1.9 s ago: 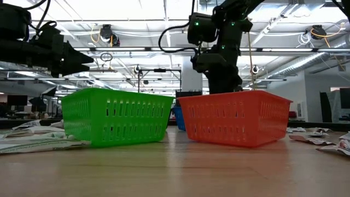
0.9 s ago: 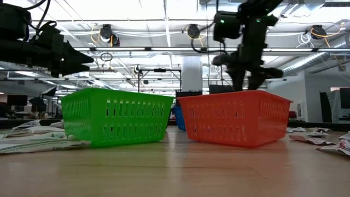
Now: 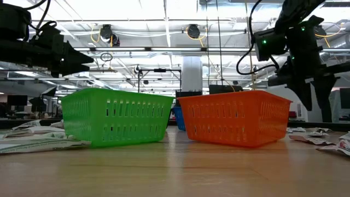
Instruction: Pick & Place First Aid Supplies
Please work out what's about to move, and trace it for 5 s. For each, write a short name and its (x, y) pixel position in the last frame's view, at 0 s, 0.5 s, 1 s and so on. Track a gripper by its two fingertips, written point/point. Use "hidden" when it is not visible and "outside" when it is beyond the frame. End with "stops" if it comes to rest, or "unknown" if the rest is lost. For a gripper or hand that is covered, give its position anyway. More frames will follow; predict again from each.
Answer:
small white packet: (299, 130) (299, 130) (302, 129) (298, 114) (292, 102) (276, 95) (232, 90) hidden hidden hidden hidden
robot's right gripper: (310, 102)/(320, 99) (315, 119)/(325, 116) (313, 122)/(315, 122) (310, 111)/(310, 111) (293, 89)/(293, 89) (276, 89)/(277, 89) (236, 89)/(236, 89) (212, 85)/(212, 85) (211, 98)/(212, 98) (213, 113)/(214, 113) (210, 112)/(217, 113)

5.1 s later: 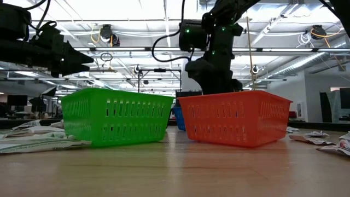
robot's right gripper: (210, 110)/(216, 111) (210, 91)/(215, 93) (230, 97)/(237, 98) (268, 102)/(275, 102) (281, 115)/(289, 114) (282, 124)/(288, 124) (280, 118)/(280, 118) (250, 111)/(250, 111) (218, 100)/(218, 100) (210, 97)/(210, 97) (211, 111)/(211, 111)

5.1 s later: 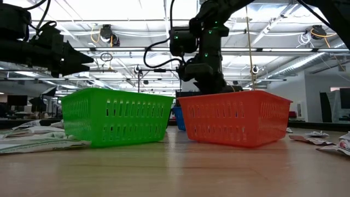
robot's right gripper: (211, 111)/(211, 111) (208, 105)/(211, 105) (212, 96)/(218, 97) (239, 98)/(245, 98) (253, 111)/(259, 112) (261, 125)/(266, 125) (258, 125)/(258, 125) (250, 100)/(250, 100) (230, 89)/(230, 89) (210, 84)/(210, 84) (214, 105)/(214, 105)

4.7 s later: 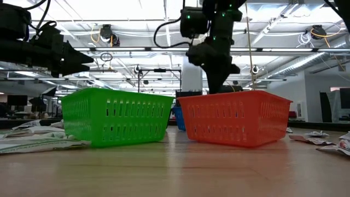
robot's right gripper: (214, 96)/(214, 96) (213, 105)/(216, 105) (212, 94)/(216, 97) (224, 98)/(227, 99) (226, 107)/(234, 106) (227, 124)/(236, 122) (229, 124)/(232, 124) (228, 110)/(228, 110) (231, 94)/(231, 94) (216, 90)/(216, 90) (211, 97)/(211, 97)

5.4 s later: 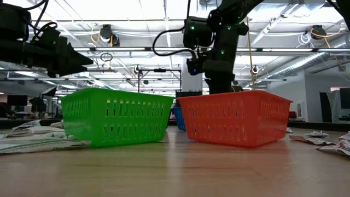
small white packet: hidden hidden hidden hidden hidden hidden hidden hidden (231, 90) (215, 85) (208, 83)
robot's right gripper: (215, 110)/(215, 110) (213, 111)/(214, 111) (213, 91)/(213, 92) (213, 89)/(218, 89) (226, 89)/(233, 88) (224, 114)/(230, 113) (229, 125)/(234, 123) (227, 107)/(227, 107) (229, 87)/(229, 87) (212, 83)/(212, 83) (205, 93)/(205, 93)

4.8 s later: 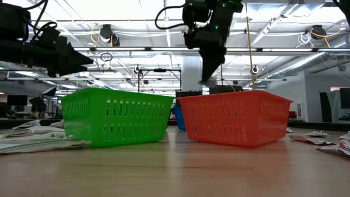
robot's right gripper: (205, 82)/(205, 82) (212, 106)/(212, 106) (207, 97)/(206, 96) (201, 95)/(199, 93) (198, 93)/(203, 92) (198, 114)/(203, 113) (204, 126)/(208, 125) (205, 114)/(205, 114) (214, 91)/(214, 91) (212, 90)/(212, 90) (209, 96)/(209, 96)

